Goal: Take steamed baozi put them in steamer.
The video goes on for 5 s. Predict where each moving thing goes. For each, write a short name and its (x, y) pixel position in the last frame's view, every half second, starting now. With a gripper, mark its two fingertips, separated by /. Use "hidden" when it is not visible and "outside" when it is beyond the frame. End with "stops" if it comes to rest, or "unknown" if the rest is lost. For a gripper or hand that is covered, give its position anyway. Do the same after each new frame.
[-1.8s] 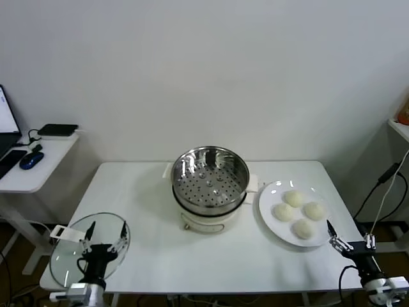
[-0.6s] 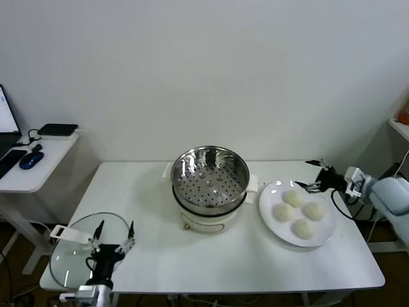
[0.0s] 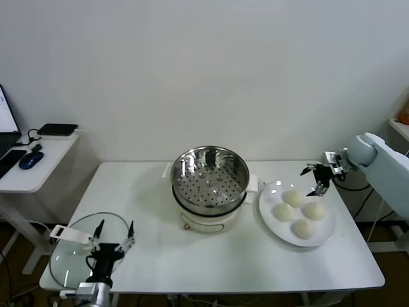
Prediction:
white steamed baozi: (293, 198) (293, 198) (293, 198) (293, 198) (293, 198) (293, 195) (291, 174) (271, 146) (235, 138) (218, 146) (216, 154)
robot's left gripper: (104, 217)/(132, 218) (102, 219)/(130, 220) (99, 220)/(127, 221) (99, 221)/(127, 221) (99, 221)/(127, 221) (97, 221)/(126, 221) (95, 221)/(123, 221) (94, 220)/(123, 220) (92, 220)/(121, 220) (87, 222)/(117, 221) (87, 222)/(116, 222)
robot's right gripper: (304, 175)/(310, 196) (298, 181)/(305, 201) (294, 186)/(300, 205) (292, 187)/(298, 206) (292, 189)/(296, 206) (293, 186)/(298, 202) (288, 161)/(296, 178) (256, 128)/(270, 144) (213, 132)/(231, 143) (203, 149)/(222, 157) (202, 159)/(221, 165)

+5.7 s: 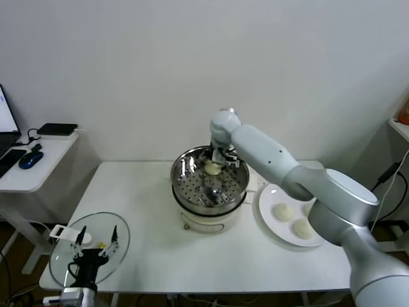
white steamed baozi: (283, 212) (283, 212) (283, 212) (283, 212) (283, 212) (283, 212) (283, 212) (283, 212) (284, 210) (283, 186) (266, 156)
robot's left gripper: (85, 223)/(115, 222) (84, 224)/(114, 223) (88, 221)/(118, 220) (92, 219)/(122, 219) (94, 219)/(124, 220) (92, 221)/(123, 221) (93, 222)/(123, 222) (92, 222)/(123, 222) (92, 223)/(122, 223) (91, 222)/(121, 222) (93, 219)/(124, 220)
robot's right gripper: (202, 163)/(222, 168) (206, 155)/(227, 161) (250, 140)/(271, 154) (294, 161)/(304, 182) (289, 184)/(294, 204) (283, 196)/(289, 215) (282, 202)/(288, 221) (282, 203)/(287, 220) (283, 201)/(288, 217) (281, 175)/(286, 192) (261, 142)/(265, 159)

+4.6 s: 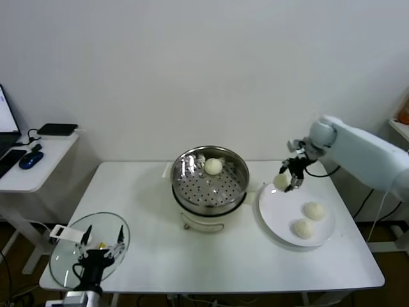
white steamed baozi: (282, 182) (261, 150) (220, 151) (198, 170) (191, 178) (188, 182) stops
robot's right gripper: (279, 167)/(284, 184) (254, 139)/(257, 157) (214, 147)/(218, 164) (193, 165)/(196, 182) (189, 170)/(192, 187) (188, 170)/(192, 189) (196, 165)/(201, 184) (241, 155)/(249, 175) (287, 179)/(297, 199) (298, 202)/(309, 222) (301, 213)/(313, 233)

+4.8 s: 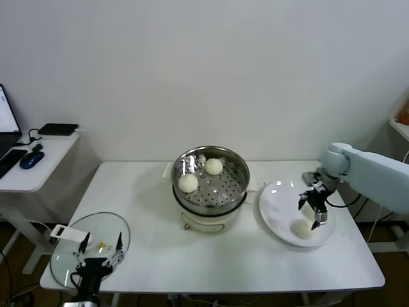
white steamed baozi: (304, 228) (304, 228) (304, 228) (304, 228) (304, 228) (305, 220) (298, 199) (275, 171) (242, 171) (220, 175) (215, 186)
robot's right gripper: (301, 210)/(313, 230) (299, 214)/(310, 235) (300, 217)/(311, 237) (301, 217)/(311, 235) (301, 219)/(311, 235) (302, 213)/(313, 230) (292, 187)/(308, 201) (262, 158)/(283, 166) (227, 158)/(248, 161) (205, 177)/(226, 178) (199, 192)/(220, 193)

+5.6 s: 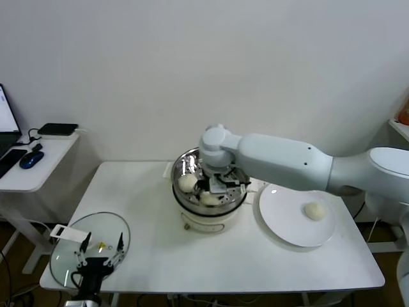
white steamed baozi: (314, 210) (314, 210) (314, 210) (314, 210) (314, 210) (314, 210) (314, 210) (314, 210) (314, 209) (315, 208) (313, 201)
robot's left gripper: (91, 229)/(121, 229) (91, 230)/(122, 229) (92, 229)/(123, 229) (95, 226)/(125, 226) (99, 223)/(130, 224) (98, 226)/(128, 227) stops
robot's right gripper: (198, 197)/(220, 198) (197, 196)/(222, 197) (208, 178)/(234, 181) (244, 151)/(264, 168) (296, 163)/(305, 185) (316, 191)/(321, 212) (321, 196)/(326, 217) (315, 199)/(320, 219) (314, 201)/(319, 221) (315, 202)/(319, 218) (314, 196)/(318, 212)

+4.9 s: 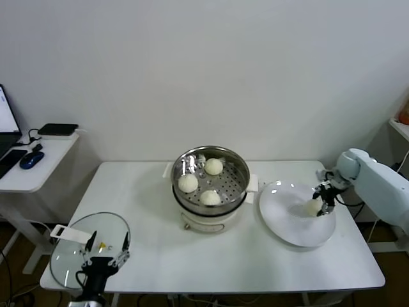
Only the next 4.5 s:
white steamed baozi: (315, 207) (305, 181) (279, 150) (247, 150) (231, 165) (232, 177) (232, 182) stops
robot's left gripper: (96, 228)/(127, 228) (97, 225)/(128, 226) (101, 224)/(132, 226) (102, 221)/(133, 224) (101, 222)/(132, 225) (101, 223)/(132, 225) (100, 223)/(131, 226) (100, 224)/(131, 226) (100, 222)/(131, 225) (101, 219)/(132, 222)
robot's right gripper: (315, 199)/(318, 215) (305, 173)/(308, 189) (280, 143)/(281, 159) (246, 140)/(248, 156) (232, 156)/(234, 173) (232, 168)/(235, 185) (232, 173)/(235, 190) (231, 172)/(235, 191) (230, 166)/(233, 185) (239, 148)/(240, 168)

